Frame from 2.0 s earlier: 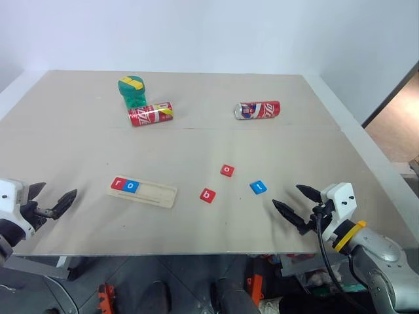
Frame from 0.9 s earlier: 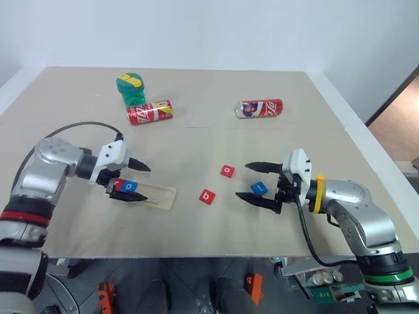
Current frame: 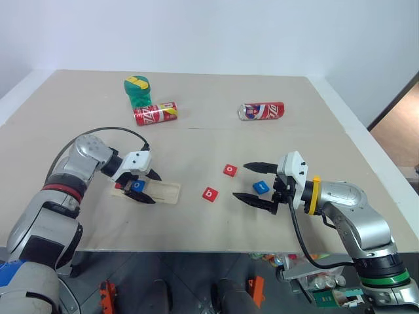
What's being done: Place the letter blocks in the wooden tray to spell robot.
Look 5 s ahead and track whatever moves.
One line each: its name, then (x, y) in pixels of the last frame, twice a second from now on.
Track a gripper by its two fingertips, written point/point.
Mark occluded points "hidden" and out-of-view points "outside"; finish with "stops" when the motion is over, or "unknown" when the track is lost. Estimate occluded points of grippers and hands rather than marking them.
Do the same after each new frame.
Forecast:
wooden tray: (146, 190) (158, 189) (172, 188) (164, 189) (168, 188) (166, 188) stops
red letter r block: (122, 184) (134, 183) (149, 183) (140, 185) (144, 184) (142, 185) stops
blue letter o block: (137, 186) (149, 184) (163, 184) (154, 186) (158, 185) (156, 186) (154, 186) stops
red letter b block: (210, 194) (213, 194) (215, 194) (208, 194) (211, 194) (208, 190) (183, 165) (174, 185) (167, 186) stops
left gripper: (162, 181)/(156, 203) (172, 178)/(169, 201) (186, 176)/(185, 200) (180, 162)/(182, 188) (154, 185)/(170, 212) (142, 190)/(164, 209) (126, 188)/(153, 199) (131, 187)/(159, 198) (132, 187)/(161, 198) (135, 189)/(163, 200) (136, 188)/(164, 200)
right gripper: (243, 166)/(232, 193) (240, 164)/(229, 191) (235, 163)/(225, 191) (223, 178)/(208, 201) (220, 182)/(204, 201) (212, 185)/(204, 194) (187, 158)/(180, 171) (176, 177)/(172, 190) (167, 180)/(165, 192) stops

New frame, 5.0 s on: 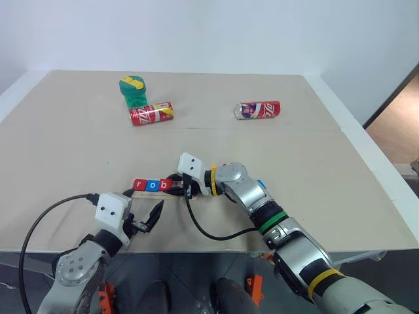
red letter o block: (227, 170) hidden hidden (231, 171) (226, 171) (225, 173) (195, 171) (182, 185) (174, 187) stops
left gripper: (136, 188)/(164, 200) (136, 189)/(164, 200) (137, 190)/(165, 201) (151, 188)/(177, 205) (170, 196)/(183, 226) (170, 191)/(183, 220) (158, 186)/(179, 209) (142, 184)/(168, 198) (141, 187)/(167, 200) stops
right gripper: (166, 179)/(163, 191) (166, 180)/(163, 192) (165, 177)/(158, 198) (179, 143)/(167, 166) (226, 155)/(213, 174) (223, 167)/(217, 177) (194, 164)/(187, 176) (179, 178)/(175, 191) (170, 181)/(168, 194) (169, 179)/(167, 193) (168, 178)/(165, 190)

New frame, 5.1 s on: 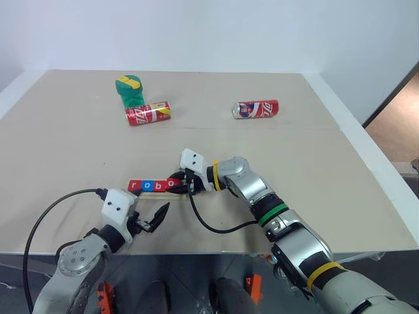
blue letter t block: hidden hidden hidden hidden (258, 188) (256, 187) (255, 186) (239, 183) (221, 185) (215, 188) (216, 188)
left gripper: (143, 188)/(170, 201) (143, 188)/(170, 201) (144, 187)/(170, 201) (147, 186)/(172, 204) (159, 186)/(181, 212) (178, 189)/(191, 220) (180, 191)/(192, 222) (177, 194)/(190, 224) (175, 196)/(188, 226) (176, 194)/(190, 224) (176, 191)/(192, 220)
right gripper: (168, 177)/(165, 190) (168, 178)/(166, 190) (168, 174)/(165, 187) (186, 151)/(175, 165) (253, 144)/(232, 153) (259, 183)/(241, 184) (259, 185)/(247, 188) (242, 181)/(232, 185) (233, 171)/(214, 180) (222, 169)/(209, 187) (209, 176)/(210, 199)

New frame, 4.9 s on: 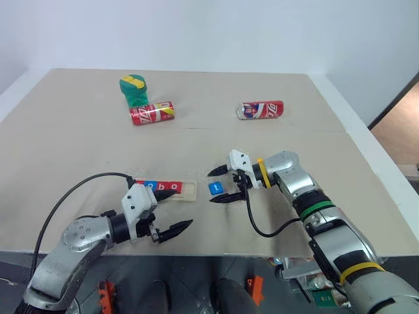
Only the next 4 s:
wooden tray: (163, 190) (163, 190) (161, 190) (160, 190) (160, 191) (161, 191) (162, 191) (168, 198) (170, 200)
red letter r block: (138, 186) (139, 186) (137, 186) (136, 187) (136, 188) (136, 187) (137, 187) (145, 206) (146, 210)
blue letter o block: (151, 186) (152, 186) (149, 187) (148, 188) (147, 188) (148, 188) (149, 188) (156, 200) (158, 203)
red letter b block: (163, 187) (164, 187) (162, 187) (160, 188) (160, 188) (160, 188) (161, 188) (168, 194) (169, 195)
blue letter t block: (215, 188) (216, 189) (211, 191) (210, 189) (196, 175) (191, 183) (186, 189) (190, 185) (191, 184)
left gripper: (177, 190)/(193, 220) (171, 191)/(189, 218) (168, 189)/(186, 215) (167, 189)/(186, 213) (148, 180)/(172, 195) (148, 181)/(172, 195) (147, 182)/(172, 195) (147, 183)/(171, 199) (152, 188)/(174, 204)
right gripper: (207, 175)/(209, 200) (212, 180)/(211, 198) (213, 184)/(209, 202) (212, 184)/(207, 194) (198, 169)/(193, 181) (192, 176)/(188, 189) (187, 183)/(183, 195) (187, 174)/(181, 197) (202, 178)/(197, 192)

